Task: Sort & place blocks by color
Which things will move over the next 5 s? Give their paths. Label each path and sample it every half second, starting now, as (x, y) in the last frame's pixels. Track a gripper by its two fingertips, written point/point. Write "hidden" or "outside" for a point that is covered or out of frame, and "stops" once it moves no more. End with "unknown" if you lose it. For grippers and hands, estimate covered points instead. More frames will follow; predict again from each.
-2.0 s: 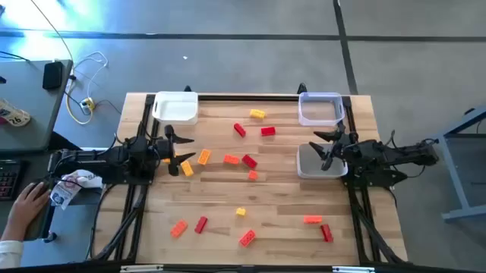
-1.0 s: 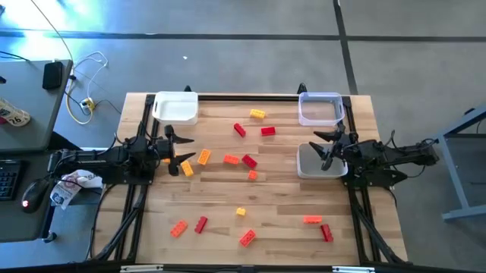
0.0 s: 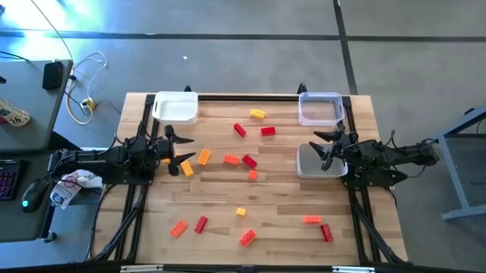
robot's right gripper: (309, 142)/(313, 133) (309, 142)/(313, 133) (309, 142)/(313, 133) (309, 142)/(313, 133) (309, 142)/(313, 134) (308, 153)/(308, 145) (308, 151)/(307, 142) (304, 153)/(303, 143) (299, 172)/(298, 163) (302, 192)/(302, 181) (307, 210)/(309, 199)

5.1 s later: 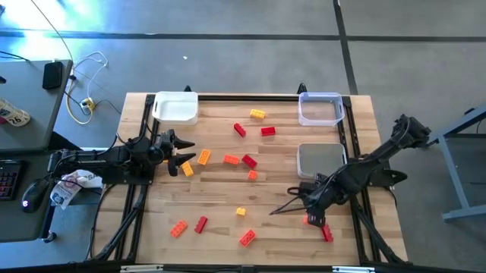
long orange brick: (312, 219) hidden hidden hidden hidden (287, 187) hidden hidden hidden (317, 108) (315, 110)
robot's left gripper: (195, 145)/(196, 154) (195, 145)/(196, 154) (195, 145)/(196, 154) (195, 145)/(196, 154) (195, 145)/(196, 154) (195, 145)/(196, 155) (195, 145)/(196, 155) (195, 144)/(196, 153) (190, 133)/(193, 142) (191, 139)/(197, 145) (194, 150)/(200, 155)
robot's right gripper: (308, 211)/(309, 201) (312, 221)/(314, 210) (312, 226)/(312, 215) (311, 223)/(312, 217) (300, 216)/(301, 212) (283, 179)/(285, 176) (286, 137)/(289, 134) (304, 105)/(307, 103) (320, 96)/(323, 95) (317, 102)/(320, 101) (313, 110)/(316, 108)

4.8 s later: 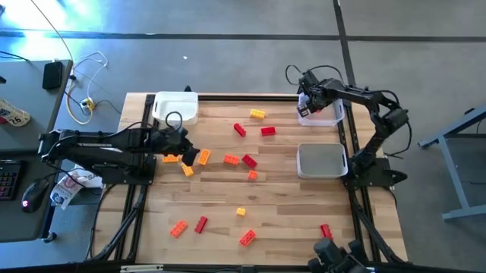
long yellow brick: (204, 157) (204, 157) (204, 157) (204, 157) (204, 157) (204, 157) (204, 157) (205, 147) (193, 123) (183, 107) (183, 104)
robot's left gripper: (193, 146)/(199, 151) (194, 153)/(201, 157) (193, 154)/(201, 158) (196, 155)/(203, 159) (199, 157)/(207, 162) (198, 156)/(205, 161) (200, 157)/(203, 160) (200, 149)/(204, 152) (194, 126)/(198, 129) (177, 106)/(182, 108) (180, 105)/(185, 107)
robot's right gripper: (314, 108)/(317, 107) (312, 109)/(317, 106) (309, 106)/(317, 103) (306, 102)/(314, 99) (305, 103)/(313, 99) (304, 103)/(312, 100) (293, 113)/(301, 109) (285, 124)/(292, 119) (274, 132)/(281, 126) (270, 137)/(276, 131) (259, 149)/(264, 143)

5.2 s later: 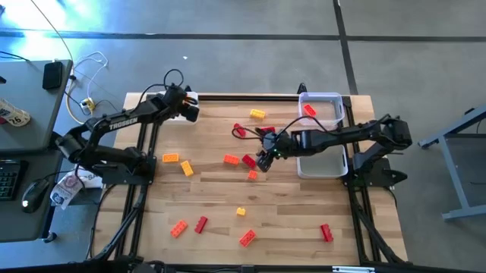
red brick: (249, 161) (249, 161) (249, 161) hidden hidden hidden hidden (280, 146) hidden hidden hidden
robot's left gripper: (181, 104)/(187, 106) (180, 103)/(188, 106) (186, 102)/(194, 105) (189, 112)/(195, 116) (193, 119)/(199, 124) (198, 128)/(203, 133) (198, 138)/(203, 144) (192, 144)/(197, 151) (184, 149)/(187, 158) (184, 151)/(185, 161) (183, 153)/(184, 162)
robot's right gripper: (257, 154)/(263, 147) (256, 162)/(261, 155) (249, 163)/(254, 156) (247, 165)/(252, 157) (248, 167)/(253, 160) (250, 169)/(253, 165) (263, 161)/(266, 157) (287, 149)/(291, 145) (313, 153)/(318, 150) (317, 163)/(322, 160) (318, 167)/(324, 163)

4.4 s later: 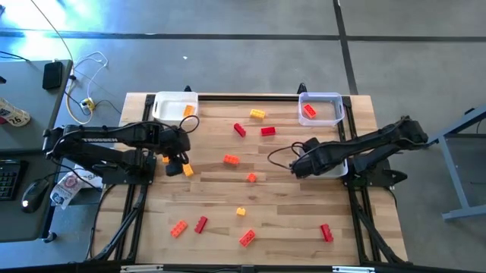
robot's left gripper: (184, 151)/(185, 160) (184, 153)/(185, 162) (175, 154)/(175, 164) (171, 155)/(171, 164) (169, 152)/(169, 161) (171, 152)/(172, 160) (171, 155)/(172, 159) (175, 153)/(176, 158) (183, 143)/(184, 148) (188, 118)/(189, 123) (183, 96)/(186, 101)
robot's right gripper: (316, 160)/(322, 157) (319, 167)/(324, 164) (316, 168)/(325, 162) (315, 166)/(325, 161) (314, 167)/(324, 161) (314, 167)/(324, 161) (314, 167)/(324, 162) (315, 165)/(321, 162) (309, 163)/(315, 160) (285, 157)/(289, 152) (271, 153)/(274, 146)

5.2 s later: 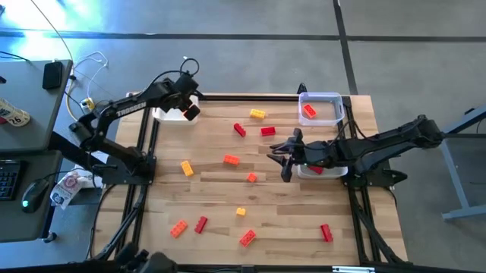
robot's left gripper: (181, 98)/(185, 102) (181, 103)/(184, 107) (179, 102)/(185, 108) (179, 100)/(186, 108) (188, 99)/(195, 106) (190, 106)/(196, 114) (190, 107)/(196, 115) (190, 107)/(196, 115) (188, 109)/(194, 117) (187, 117)/(193, 125) (191, 136)/(197, 144)
robot's right gripper: (267, 155)/(269, 148) (259, 163)/(262, 154) (251, 175)/(252, 166) (249, 177)/(252, 168) (247, 172)/(251, 164) (246, 178)/(250, 170) (249, 181)/(253, 173) (250, 180)/(253, 175) (260, 164)/(263, 159) (281, 129)/(285, 125) (307, 109)/(311, 106)

